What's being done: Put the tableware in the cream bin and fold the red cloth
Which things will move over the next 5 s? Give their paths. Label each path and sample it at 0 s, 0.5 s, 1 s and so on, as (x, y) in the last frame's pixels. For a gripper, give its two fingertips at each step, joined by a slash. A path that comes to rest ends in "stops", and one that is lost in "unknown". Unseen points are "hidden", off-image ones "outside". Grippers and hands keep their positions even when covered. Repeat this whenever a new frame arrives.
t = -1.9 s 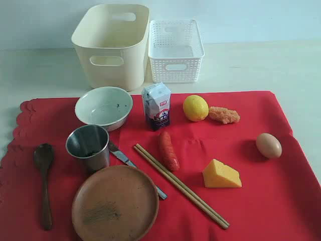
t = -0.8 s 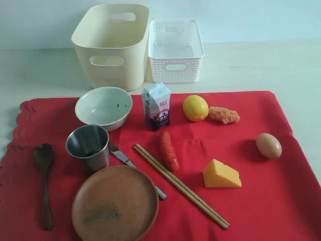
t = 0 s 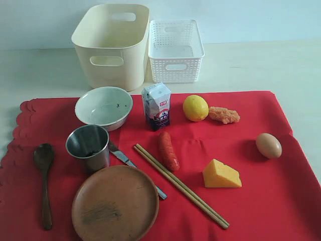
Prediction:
robot's right gripper: outside outside outside outside outside outside outside outside outside outside (266, 77)/(266, 77)

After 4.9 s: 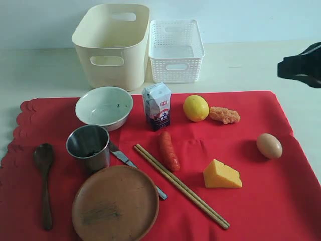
yellow cheese wedge: (221, 175) (221, 175) (221, 175) (221, 175) (221, 175) (221, 175) (221, 175) (221, 175) (221, 175) (218, 164) (203, 109)
robot's right gripper: (279, 70)/(279, 70) (229, 101)/(242, 97) (219, 127)/(231, 110) (224, 179)/(229, 144) (228, 191)/(229, 155) (225, 191)/(227, 156) (223, 195)/(226, 161) (218, 195)/(220, 161) (217, 194)/(220, 162) (217, 187)/(219, 168) (188, 152)/(195, 140)

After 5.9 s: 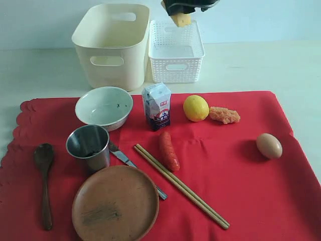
yellow cheese wedge: (177, 14) (177, 35) (177, 55) (176, 64) stops
robot's right gripper: (167, 12)/(181, 8) (169, 44)/(181, 40) (172, 53)/(183, 48) (169, 49)/(185, 41) (179, 18)/(197, 12) (217, 17)/(220, 16) (259, 13)/(259, 13) (278, 22)/(278, 22) (257, 42)/(257, 42) (243, 63)/(245, 63) (230, 72)/(250, 67)

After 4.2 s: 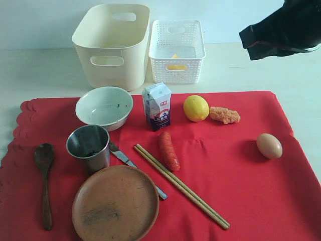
yellow lemon: (196, 108) (196, 108) (196, 108) (196, 108) (196, 108) (197, 109) (199, 94) (201, 71) (195, 55) (190, 39) (184, 45)
robot's right gripper: (249, 54)/(250, 54) (235, 68)/(248, 65) (221, 77)/(243, 71) (201, 97)/(219, 90) (181, 101)/(201, 90) (186, 115)/(206, 106) (187, 113)/(206, 104) (187, 71)/(209, 61) (176, 25)/(199, 16) (176, 33)/(196, 25) (172, 47)/(190, 40)

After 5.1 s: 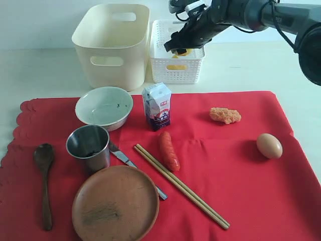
yellow lemon: (183, 47) (173, 51) (166, 47) stops
fried chicken piece: (225, 115) (225, 115) (225, 115) (225, 115) (225, 115) (225, 115) (225, 115) (225, 115) (225, 115) (225, 115) (220, 102)
robot's right gripper: (172, 49)/(190, 42) (175, 30)/(200, 19) (189, 30)/(219, 22) (203, 56)/(232, 47) (221, 79)/(247, 64) (227, 106)/(243, 83) (226, 112)/(240, 88) (224, 121)/(237, 100) (216, 122)/(230, 102) (218, 122)/(227, 110) (218, 118)/(227, 104)

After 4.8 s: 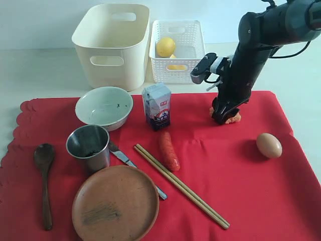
fried chicken piece: (225, 115) (214, 81) (202, 52) (191, 41) (181, 39) (181, 51) (182, 61) (183, 65) stops
robot's right gripper: (218, 122)/(227, 109) (208, 93)/(219, 80) (194, 54)/(209, 43) (184, 25)/(201, 16) (173, 45)/(187, 36) (168, 50)/(189, 37) (183, 31)/(204, 21) (219, 40)/(224, 38) (235, 57)/(238, 55) (256, 96)/(260, 95) (263, 123)/(276, 116)

